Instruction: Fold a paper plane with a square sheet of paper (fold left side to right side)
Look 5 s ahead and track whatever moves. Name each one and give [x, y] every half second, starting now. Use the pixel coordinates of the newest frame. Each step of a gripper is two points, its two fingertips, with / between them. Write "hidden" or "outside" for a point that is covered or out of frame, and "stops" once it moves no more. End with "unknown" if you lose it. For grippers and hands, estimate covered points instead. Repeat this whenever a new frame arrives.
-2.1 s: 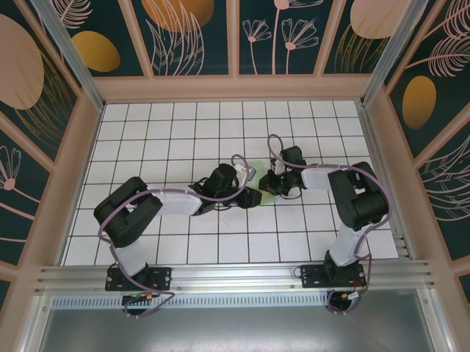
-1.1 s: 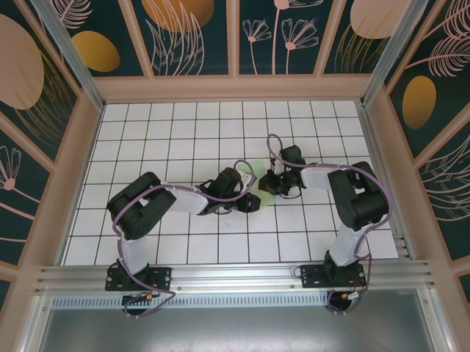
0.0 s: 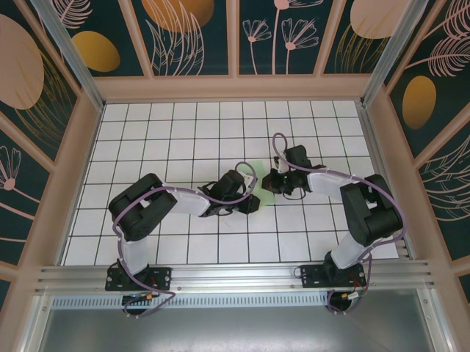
robot's right gripper: [262, 187]/[262, 187] [257, 193]/[258, 193] [257, 192]/[258, 192] [264, 185]/[264, 186] [273, 173]/[274, 173] [265, 182]/[266, 183] [259, 181]/[260, 181] stops

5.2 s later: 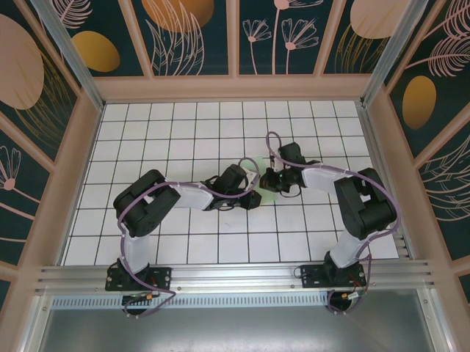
robot's left gripper: [257, 200]/[260, 201] [257, 200]/[260, 201] [257, 201]/[259, 202] [255, 203]/[258, 204] [245, 195]/[252, 196] [252, 184]/[262, 184] [251, 178]/[262, 178] [251, 178]/[261, 178] [254, 179]/[255, 179] [252, 178]/[253, 178] [250, 176]/[253, 176]
robot's right gripper: [261, 186]/[261, 186] [258, 191]/[259, 191] [262, 184]/[262, 185] [267, 176]/[268, 176] [265, 181]/[266, 181] [274, 167]/[278, 168] [277, 176]/[282, 178] [275, 176]/[281, 178] [271, 177]/[277, 180] [264, 177]/[271, 181] [261, 178]/[265, 181]

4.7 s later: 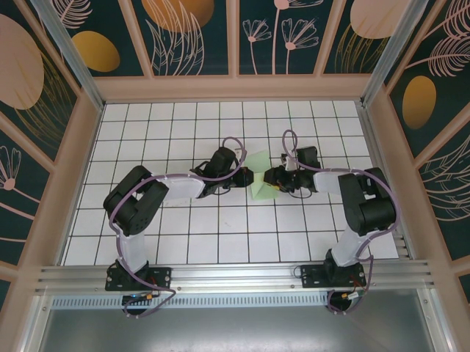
light green folded paper: [261, 175] [260, 175] [262, 158] [259, 143] [254, 139] [253, 140] [234, 147] [212, 155] [226, 168] [243, 180] [246, 182]
robot's left gripper: [251, 177]/[253, 177] [249, 176]/[253, 176] [226, 171]/[244, 171] [241, 157]/[245, 157] [245, 162]/[247, 160] [247, 163]/[247, 162] [240, 162]/[240, 162] [211, 177]/[212, 177] [228, 191]/[228, 191] [240, 194]/[254, 198] [214, 170]/[232, 169]
robot's right gripper: [262, 179]/[268, 183] [260, 178]/[264, 181] [263, 165]/[264, 165] [265, 146]/[265, 146] [260, 144]/[260, 144] [256, 146]/[256, 146] [268, 142]/[273, 144] [295, 152]/[305, 156] [298, 155]/[308, 159] [297, 161]/[307, 166] [266, 180]/[276, 185]

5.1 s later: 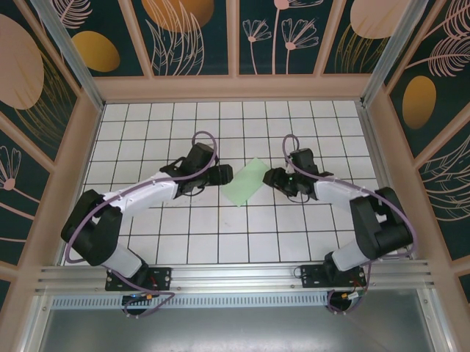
light green folded paper: [246, 182] [246, 182] [245, 182] [241, 182] [240, 179] [241, 175] [239, 176] [239, 175] [239, 178] [239, 182] [237, 187]
robot's left gripper: [211, 175]/[229, 174] [211, 175]/[229, 173] [210, 176]/[228, 174] [208, 175]/[226, 173] [197, 174]/[217, 171] [210, 165]/[226, 165] [224, 166]/[233, 166] [227, 166]/[232, 166] [228, 166]/[231, 166] [229, 168]/[230, 168] [230, 179]/[231, 179]
robot's right gripper: [265, 180]/[275, 186] [261, 176]/[271, 183] [260, 174]/[268, 181] [256, 172]/[258, 173] [248, 165]/[249, 165] [249, 161]/[249, 161] [249, 161]/[249, 161] [250, 160]/[250, 160] [253, 160]/[253, 160] [254, 160]/[255, 161] [257, 165]/[265, 166]

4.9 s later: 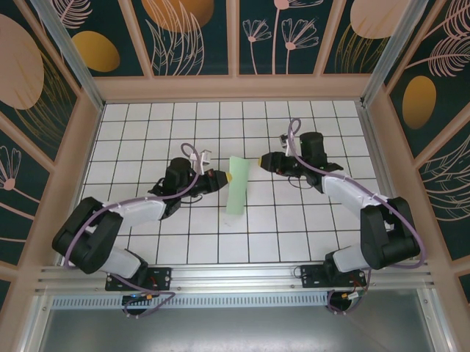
light green folded paper: [238, 186] [234, 190] [231, 194] [230, 194] [228, 198] [229, 198] stops
robot's left gripper: [230, 177]/[230, 177] [225, 184]/[226, 184] [222, 187]/[222, 187] [218, 187]/[218, 187] [217, 192]/[217, 192] stops
robot's right gripper: [258, 162]/[265, 164] [239, 187]/[248, 185] [225, 214]/[238, 204] [231, 201]/[247, 191] [221, 221]/[233, 207] [220, 232]/[231, 214] [221, 222]/[227, 212] [222, 216]/[222, 215] [227, 208]/[227, 207] [234, 206]/[234, 206] [237, 207]/[237, 207]

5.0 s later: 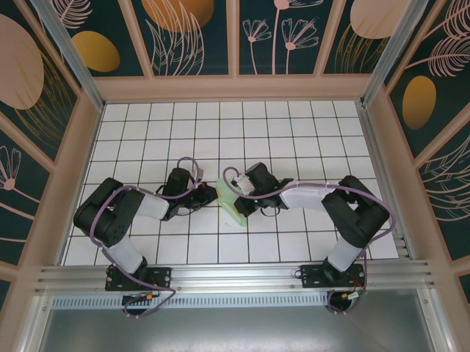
robot's left gripper: [219, 195]/[219, 195] [219, 196]/[220, 195] [220, 196]/[220, 195] [220, 196]/[220, 195] [220, 196]/[220, 195] [220, 196]/[220, 195] [220, 196]/[220, 195] [220, 195]/[220, 195] [212, 185]/[217, 183] [230, 194]/[231, 193] [230, 199]/[231, 198]

